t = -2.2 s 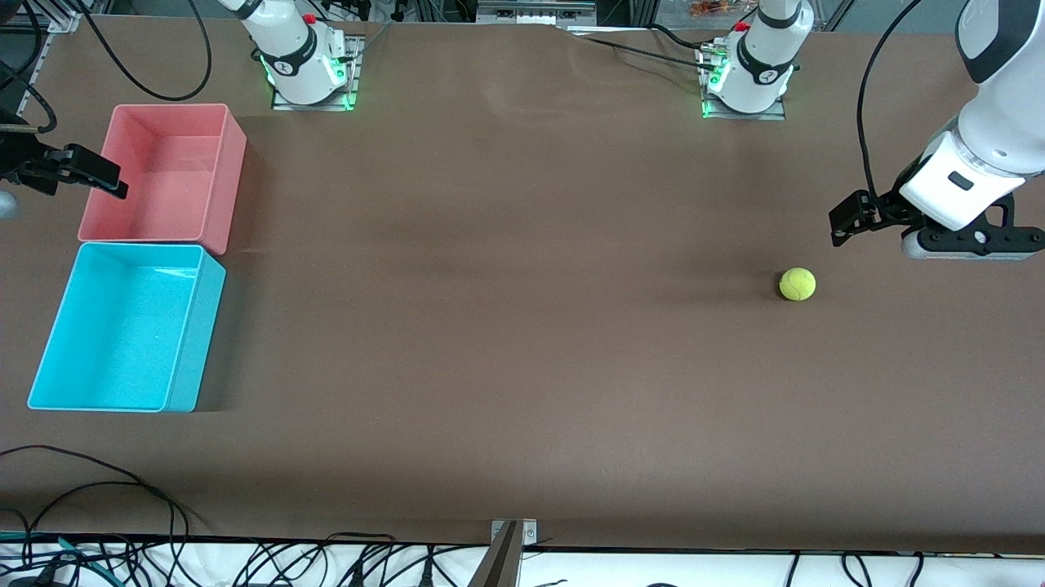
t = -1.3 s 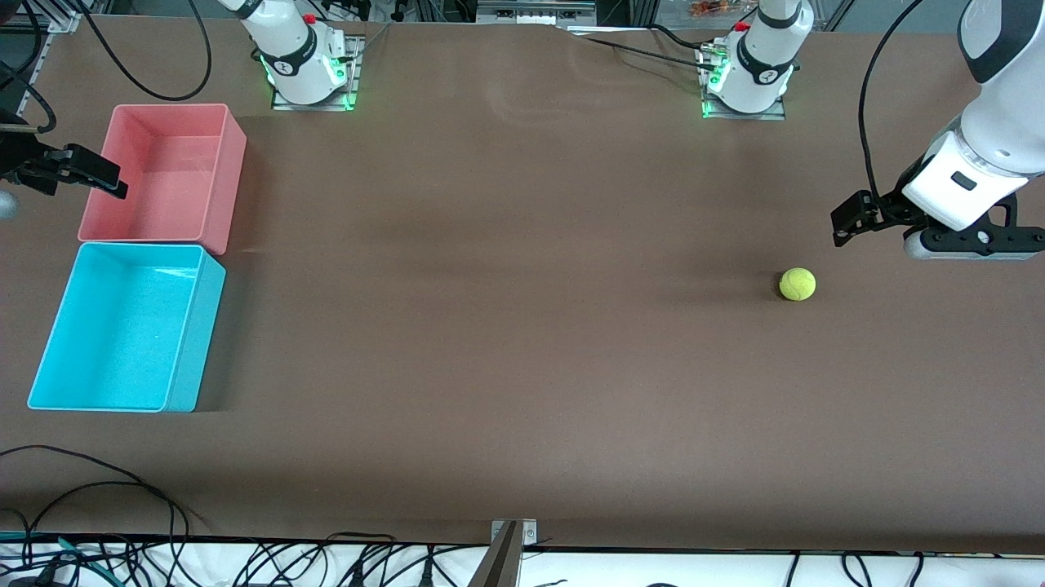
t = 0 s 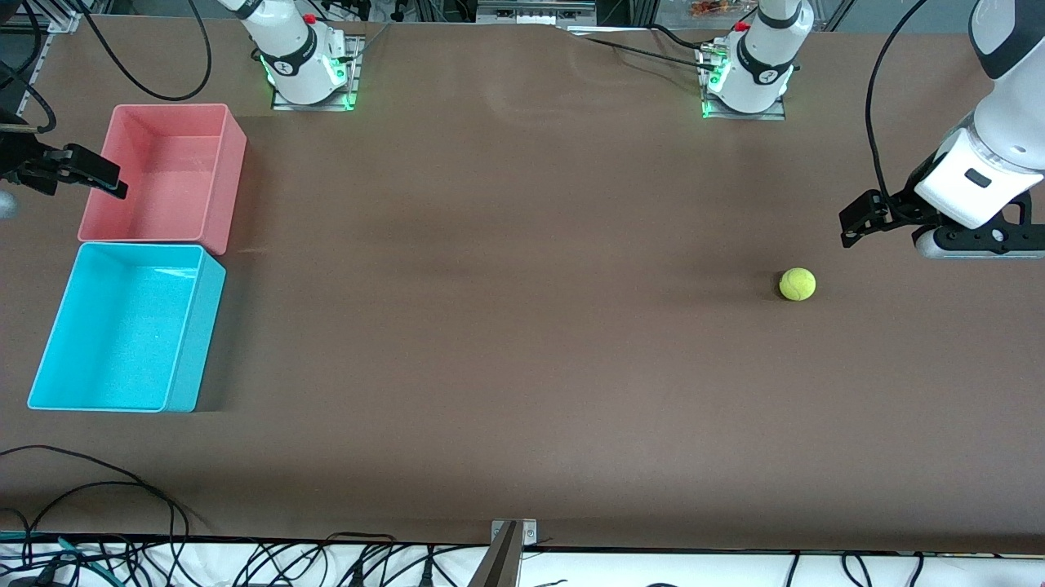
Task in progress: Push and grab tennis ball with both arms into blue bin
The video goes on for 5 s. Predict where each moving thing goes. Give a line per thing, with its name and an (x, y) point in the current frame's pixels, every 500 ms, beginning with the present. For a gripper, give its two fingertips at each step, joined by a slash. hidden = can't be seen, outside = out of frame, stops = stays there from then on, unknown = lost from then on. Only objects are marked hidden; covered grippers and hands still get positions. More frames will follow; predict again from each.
robot's left gripper: (846, 240)/(912, 241) (847, 239)/(912, 240) (850, 239)/(915, 239) (850, 241)/(913, 236) (846, 238)/(910, 233) (846, 238)/(909, 234) (846, 238)/(909, 234) (854, 243)/(900, 238) (889, 243)/(890, 242) (927, 251)/(928, 250) (907, 264)/(907, 264)
robot's right gripper: (57, 189)/(121, 192) (57, 189)/(121, 192) (56, 189)/(121, 192) (56, 189)/(120, 192) (38, 185)/(104, 189) (19, 181)/(86, 187) stops

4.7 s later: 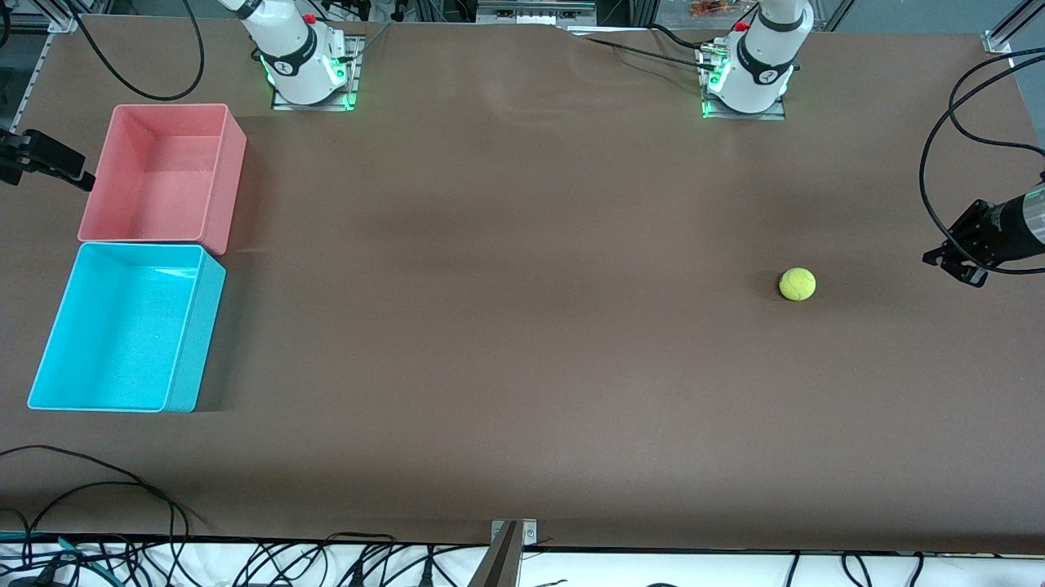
yellow tennis ball: (797, 284) (797, 284) (797, 284) (797, 284) (797, 284) (797, 284) (769, 284) (673, 284) (525, 277) (387, 269) (271, 256)
robot's left gripper: (926, 260)/(926, 260) (890, 264)/(890, 263) (875, 260)/(875, 260) (859, 281)/(859, 280) (857, 288)/(856, 288) (855, 287)/(855, 287) (818, 287)/(818, 286) (693, 277)/(693, 276) (707, 270)/(707, 270) (812, 294)/(813, 288) (836, 306)/(855, 273)
robot's right gripper: (22, 179)/(89, 184) (21, 179)/(89, 184) (24, 176)/(91, 181) (25, 174)/(91, 179) (25, 174)/(91, 179) (25, 174)/(91, 179) (25, 174)/(91, 179) (25, 174)/(92, 179) (30, 170)/(96, 175) (46, 162)/(111, 166) (89, 181)/(154, 180)

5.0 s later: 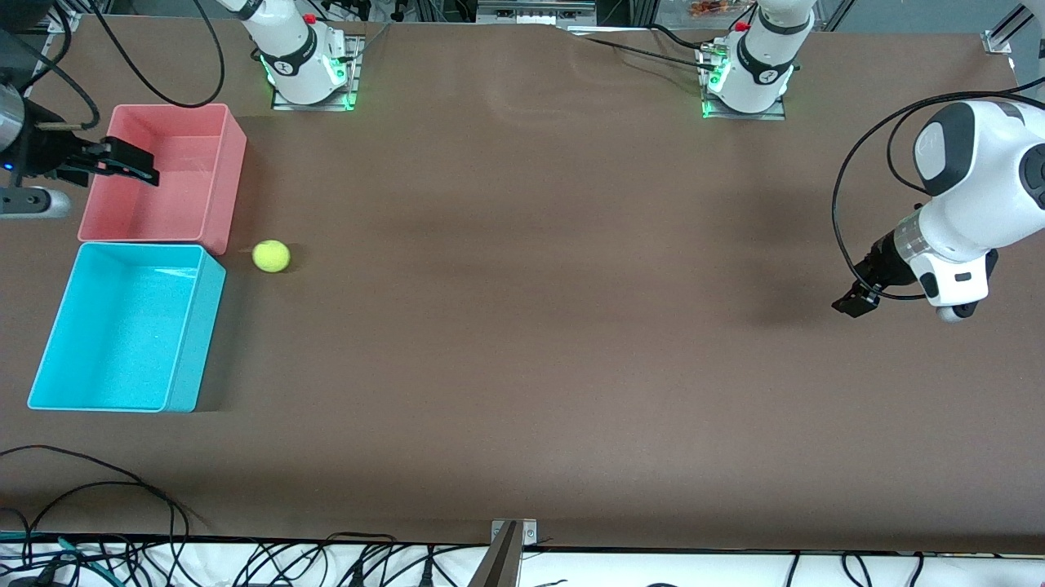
yellow tennis ball: (271, 256) (247, 258) (267, 260) (272, 259) (273, 258) (273, 258) (274, 259) (273, 259) (228, 263) (159, 263) (166, 267)
robot's left gripper: (836, 306)/(855, 273) (850, 306)/(889, 281) (848, 301)/(895, 285) (850, 294)/(904, 284) (848, 285)/(909, 285) (859, 274)/(920, 282) (845, 260)/(907, 270) (836, 249)/(901, 260) (834, 245)/(899, 258) (836, 231)/(902, 243) (849, 234)/(914, 240)
robot's right gripper: (89, 181)/(154, 180) (108, 197)/(170, 195) (146, 229)/(202, 228) (216, 246)/(262, 244) (250, 241)/(291, 239) (253, 254)/(295, 251) (259, 259)/(297, 256) (262, 258)/(290, 256) (219, 261)/(250, 258) (144, 264)/(176, 255) (161, 273)/(187, 262)

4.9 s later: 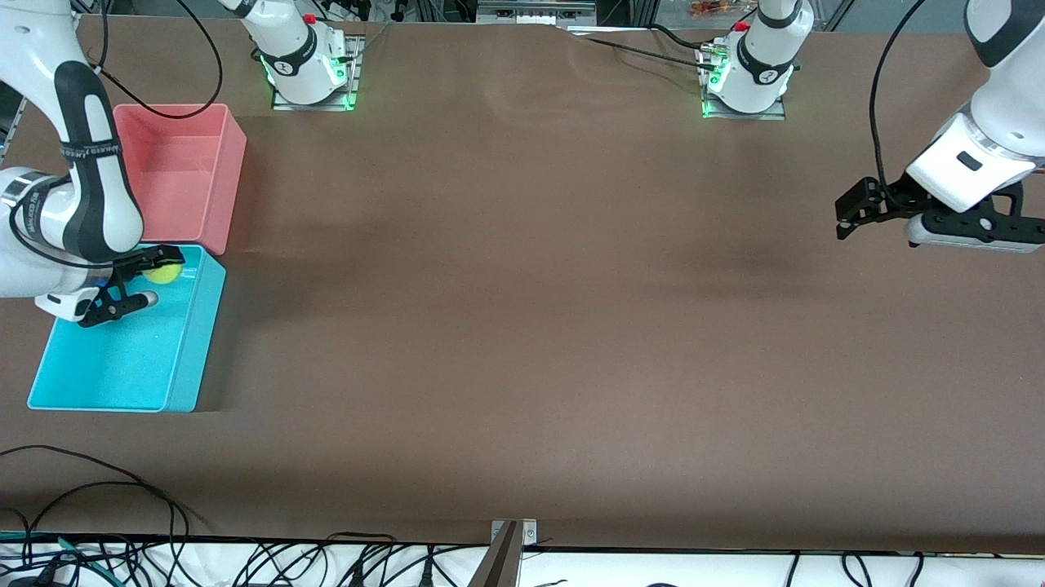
yellow tennis ball: (163, 266) (178, 275) (186, 278) stops
robot's right gripper: (155, 269)/(182, 259) (171, 277)/(197, 266) (158, 287)/(195, 272) (127, 291)/(166, 276) (125, 299)/(175, 292) (89, 293)/(146, 291) (96, 252)/(154, 250) (97, 191)/(159, 190) (67, 182)/(128, 185) (66, 183)/(127, 185) (79, 187)/(139, 193)

